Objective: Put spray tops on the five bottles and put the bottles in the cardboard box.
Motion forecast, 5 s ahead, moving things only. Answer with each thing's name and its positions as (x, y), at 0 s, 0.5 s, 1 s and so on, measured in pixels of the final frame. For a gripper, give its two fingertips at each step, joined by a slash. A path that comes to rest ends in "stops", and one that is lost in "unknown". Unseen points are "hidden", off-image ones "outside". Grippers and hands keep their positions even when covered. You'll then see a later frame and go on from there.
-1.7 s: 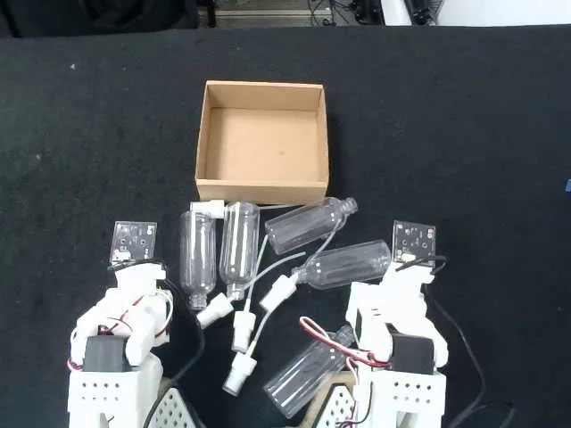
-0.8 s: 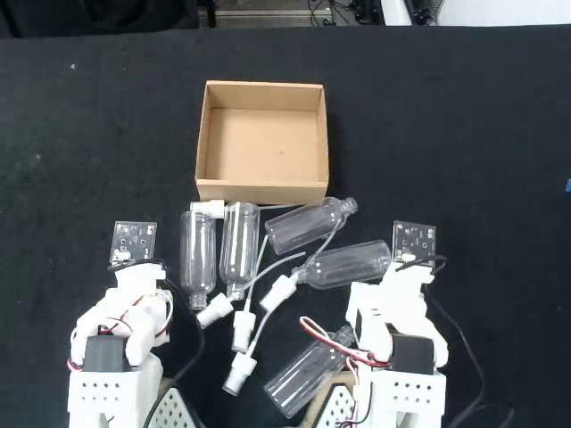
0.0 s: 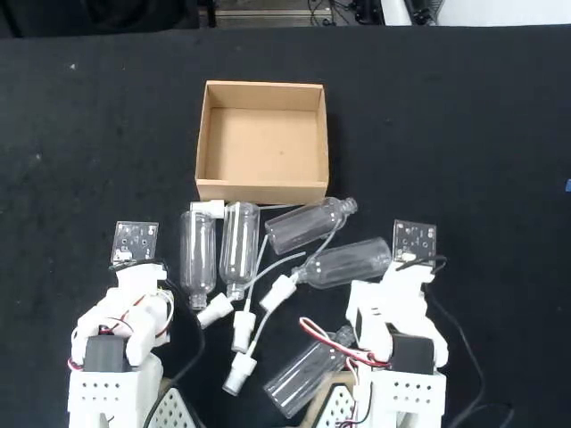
clear plastic bottle: (198, 257) (198, 257) (198, 257) (189, 259) (177, 262) (175, 272) (149, 270) (108, 267) (91, 267) (84, 274) (79, 279)
left gripper: (142, 259)/(151, 261) (136, 237)/(157, 239) (131, 215)/(164, 216) (126, 222)/(162, 223) (121, 236)/(159, 238) (145, 233)/(186, 233) (132, 235)/(173, 235) (81, 245)/(120, 232) (62, 224)/(105, 211) (36, 241)/(80, 227) (27, 258)/(56, 261)

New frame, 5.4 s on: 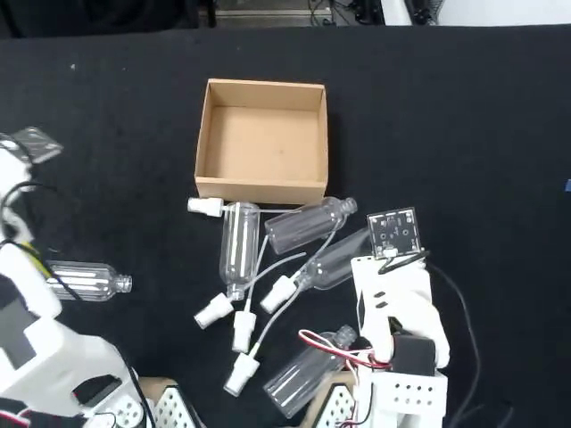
clear plastic bottle: (79, 281) (79, 280) (81, 277) (86, 273) (86, 267) (86, 262) (87, 261) (88, 261) (92, 263) (98, 250) (105, 232)
left gripper: (40, 250)/(52, 280) (70, 257)/(75, 294) (71, 258)/(82, 298) (72, 255)/(89, 291) (66, 247)/(91, 272) (60, 239)/(94, 254) (72, 235)/(113, 248) (77, 238)/(121, 251) (82, 243)/(125, 256) (83, 229)/(125, 234) (82, 212)/(123, 205)
right gripper: (378, 261)/(389, 259) (378, 261)/(389, 259) (378, 261)/(389, 259) (378, 261)/(389, 259) (378, 261)/(389, 259) (378, 261)/(389, 259) (378, 261)/(389, 259) (378, 261)/(389, 259) (378, 261)/(389, 259) (363, 266)/(374, 263) (344, 273)/(354, 267)

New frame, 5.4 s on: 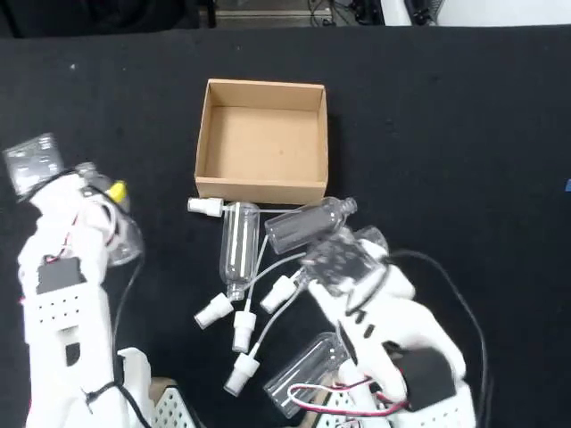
clear plastic bottle: (111, 218) (61, 232) (24, 251) (24, 252) (27, 250) (50, 240) (139, 217) (183, 227) (184, 214) (188, 204) (201, 202)
white spray top with tube: (231, 298) (231, 298) (231, 298) hidden hidden hidden (274, 121) (304, 86) (263, 93) (230, 98) (232, 97)
clear plastic bottle: (239, 249) (239, 249) (239, 249) (242, 248) hidden hidden (253, 250) stops
left gripper: (82, 198)/(122, 182) (27, 217)/(58, 191) (0, 241)/(5, 210) (0, 241)/(5, 210) (0, 238)/(9, 208) (20, 225)/(38, 198) (112, 192)/(152, 182) (166, 200)/(208, 204) (165, 191)/(211, 196) (168, 183)/(217, 189) (181, 176)/(230, 186)
right gripper: (328, 278)/(339, 270) (225, 294)/(232, 276) (212, 319)/(219, 285) (219, 319)/(218, 294) (195, 277)/(199, 258) (177, 202)/(193, 184) (251, 110)/(284, 93) (283, 61)/(325, 58) (241, 72)/(284, 66) (208, 80)/(251, 72) (210, 79)/(250, 69)

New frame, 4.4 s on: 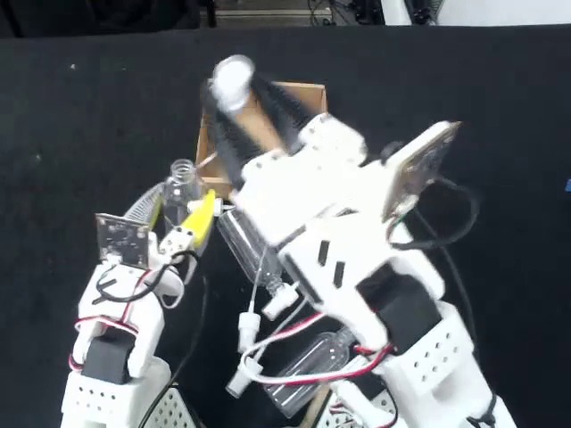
clear plastic bottle: (185, 203) (201, 205) (200, 192) (203, 189) (226, 198) stops
white spray top with tube: (229, 98) (232, 97) (233, 97) (236, 96) (241, 96) (244, 95) (255, 96) (248, 109) (223, 125) (232, 124) (237, 129)
left gripper: (164, 184)/(213, 189) (182, 179)/(230, 189) (179, 165)/(229, 175) (184, 164)/(233, 178) (209, 172)/(254, 201) (211, 173)/(256, 200) (211, 173)/(258, 195) stops
right gripper: (208, 80)/(251, 73) (210, 79)/(250, 70) (211, 78)/(251, 69) (212, 77)/(254, 65) (216, 78)/(260, 67) (220, 77)/(263, 67) (231, 76)/(277, 68) (225, 91)/(266, 80) (197, 112)/(230, 94) (206, 113)/(242, 91) (212, 119)/(248, 96)

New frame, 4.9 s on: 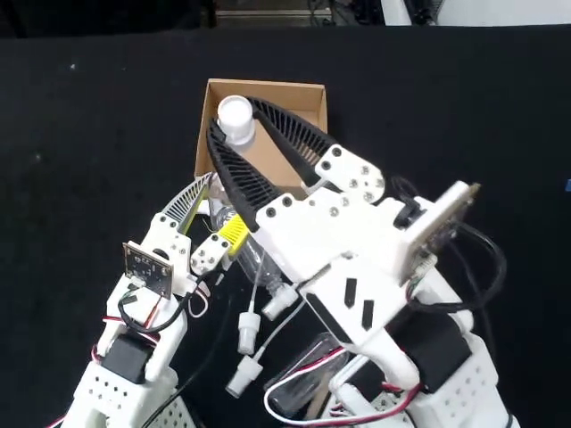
clear plastic bottle: (230, 198) (230, 198) (230, 198) (232, 200) (233, 201) (216, 189) (194, 172) (180, 156) (198, 140) (212, 126) (213, 127)
white spray top with tube: (236, 129) (238, 128) (200, 136) (216, 152) (233, 167) (215, 163) (188, 154) (171, 142) (194, 118) (212, 98) (213, 99)
open cardboard box: (263, 143) (263, 143) (263, 143) (263, 143) (263, 143) (263, 143) (263, 143) (264, 143) (268, 146) (269, 149) (257, 156)
clear plastic bottle: (252, 250) (252, 250) (252, 250) (252, 250) (252, 250) (252, 250) (252, 250) (251, 250) (250, 252) (248, 256) (247, 263)
white spray top with tube: (223, 208) (223, 208) (223, 208) (223, 208) (223, 208) (223, 208) (223, 208) (223, 209) (221, 214) (220, 219) (219, 228)
left gripper: (211, 173)/(260, 193) (211, 173)/(260, 193) (211, 173)/(260, 193) (213, 174)/(261, 193) (215, 175)/(262, 193) (194, 165)/(245, 179) (168, 153)/(223, 161) (152, 139)/(210, 143) (175, 119)/(227, 125) (193, 103)/(241, 109) (193, 104)/(241, 109)
right gripper: (211, 119)/(247, 97) (214, 117)/(250, 94) (171, 127)/(200, 107) (241, 108)/(263, 94) (312, 89)/(326, 80) (325, 110)/(342, 104) (324, 141)/(345, 136) (324, 166)/(347, 163) (328, 168)/(344, 165) (327, 170)/(339, 167) (314, 176)/(326, 172)

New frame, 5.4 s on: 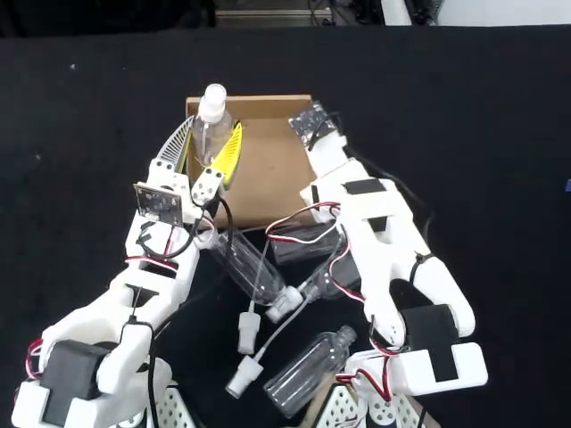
clear plastic bottle: (213, 137) (215, 149) (217, 161) (211, 183) (208, 193) (207, 187) (206, 133) (205, 130) (206, 136) (205, 132) (205, 129)
white spray top with tube: (213, 109) (216, 120) (219, 132) (211, 156) (208, 166) (208, 162) (206, 105) (205, 103) (206, 109) (205, 105) (204, 102)
open cardboard box: (252, 161) (252, 162) (252, 163) (252, 164) (246, 165) (247, 180) stops
clear plastic bottle: (251, 268) (251, 268) (252, 268) (252, 268) (252, 274) (253, 284) stops
clear plastic bottle: (315, 240) (315, 240) (315, 240) (315, 240) (315, 246) (315, 259) stops
clear plastic bottle: (349, 267) (349, 267) (349, 267) (349, 267) (352, 272) (355, 277) stops
white spray top with tube: (219, 236) (219, 237) (219, 237) (219, 237) (218, 242) (219, 251) stops
left gripper: (194, 115)/(240, 122) (197, 127)/(241, 133) (200, 138)/(243, 144) (194, 160)/(236, 168) (190, 170)/(234, 177) (189, 166)/(234, 173) (188, 111)/(234, 116) (187, 110)/(229, 113) stops
right gripper: (311, 183)/(322, 179) (311, 183)/(322, 179) (311, 183)/(322, 179) (312, 183)/(323, 179) (308, 188)/(319, 185) (309, 198)/(319, 194) (308, 196)/(320, 193) (308, 201)/(333, 193) stops

